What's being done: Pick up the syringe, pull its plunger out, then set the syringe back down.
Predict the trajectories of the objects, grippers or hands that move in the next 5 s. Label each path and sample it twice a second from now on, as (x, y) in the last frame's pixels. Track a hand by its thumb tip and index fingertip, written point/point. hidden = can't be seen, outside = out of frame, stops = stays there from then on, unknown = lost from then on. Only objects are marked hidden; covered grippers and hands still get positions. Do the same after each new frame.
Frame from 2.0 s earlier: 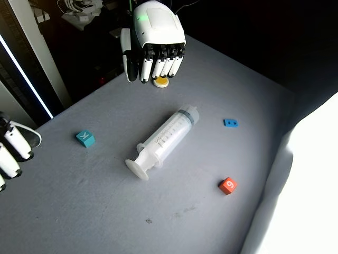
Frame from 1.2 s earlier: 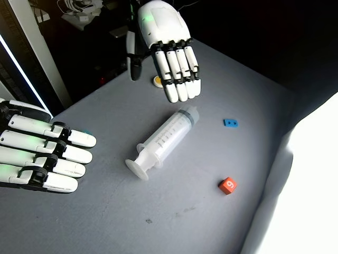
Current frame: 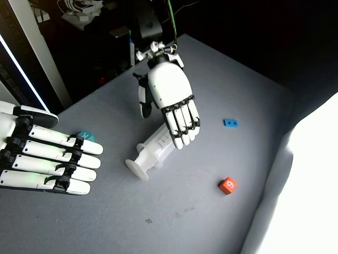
large clear plastic syringe: (164, 141) (164, 141) (160, 140) (156, 138) (151, 133) (151, 123) (156, 115) (158, 113) (159, 112) (155, 114) (147, 117)
left robot hand: (57, 122)/(102, 150) (57, 126)/(102, 149) (57, 126)/(101, 150) (57, 126)/(100, 151) (69, 118)/(120, 131) (89, 128)/(143, 139) (117, 135)/(172, 143) (132, 138)/(187, 145) (135, 137)/(181, 142) (129, 143)/(162, 150) (116, 146)/(149, 154)
right robot hand: (146, 117)/(180, 149) (153, 125)/(187, 155) (151, 128)/(181, 148) (148, 130)/(176, 142) (142, 124)/(170, 139) (144, 113)/(173, 130) (146, 107)/(177, 124) (146, 105)/(178, 123) (147, 105)/(179, 123) (143, 105)/(176, 123) (139, 104)/(172, 125)

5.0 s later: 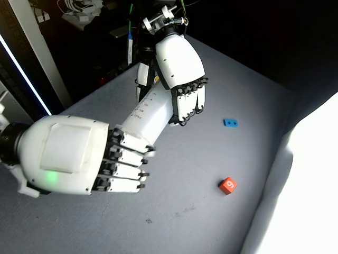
large clear plastic syringe: (147, 117) (135, 124) (125, 131) (119, 136) (118, 137) (129, 139) (147, 144) (151, 143) (151, 141) stops
left robot hand: (116, 146)/(149, 154) (91, 157)/(124, 167) (66, 168)/(98, 182) (51, 173)/(83, 194) (46, 175)/(77, 200) (51, 170)/(92, 195) (56, 156)/(111, 188) (51, 145)/(104, 185) (48, 144)/(100, 181) (45, 143)/(96, 177) (45, 144)/(97, 176)
right robot hand: (139, 104)/(172, 125) (134, 102)/(166, 126) (130, 101)/(163, 127) (132, 100)/(164, 127) (135, 100)/(166, 126) (142, 100)/(174, 123) (152, 103)/(185, 120) (154, 106)/(186, 121) (153, 109)/(182, 122) (151, 111)/(177, 123) (149, 113)/(181, 126)

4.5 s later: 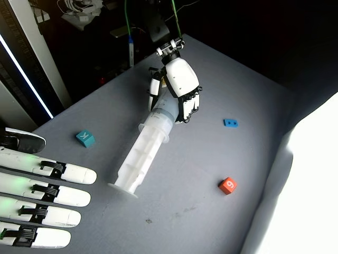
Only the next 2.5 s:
large clear plastic syringe: (151, 138) (153, 140) (154, 142) stops
left robot hand: (45, 143)/(96, 177) (45, 144)/(97, 176) (45, 145)/(98, 174) (45, 146)/(99, 172) (46, 139)/(83, 172) (48, 132)/(67, 172)
right robot hand: (151, 111)/(177, 123) (149, 113)/(181, 126) (146, 115)/(186, 129) (144, 116)/(190, 133) (133, 107)/(174, 120) (123, 97)/(158, 108)

